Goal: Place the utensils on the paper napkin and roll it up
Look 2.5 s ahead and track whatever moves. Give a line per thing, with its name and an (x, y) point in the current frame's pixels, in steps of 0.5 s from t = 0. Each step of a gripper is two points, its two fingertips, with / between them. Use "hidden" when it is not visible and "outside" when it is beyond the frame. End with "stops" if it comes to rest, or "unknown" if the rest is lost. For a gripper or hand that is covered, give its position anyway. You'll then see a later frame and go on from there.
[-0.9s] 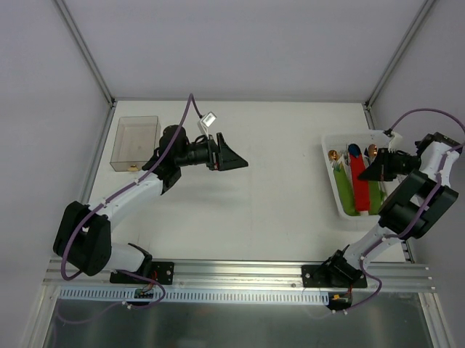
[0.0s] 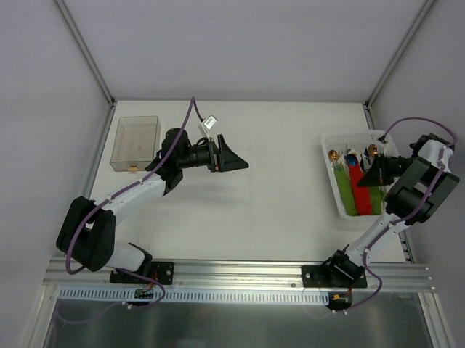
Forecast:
robot's left gripper: (239, 164)/(248, 164) (240, 166)/(248, 165) (239, 166)/(248, 166) (234, 166)/(245, 167) (201, 153)/(219, 152) (181, 148)/(204, 144)
robot's right gripper: (359, 185)/(359, 185) (356, 188)/(356, 188) (354, 193)/(358, 194) (357, 185)/(365, 186) (355, 167)/(377, 164) (288, 166)/(306, 160)

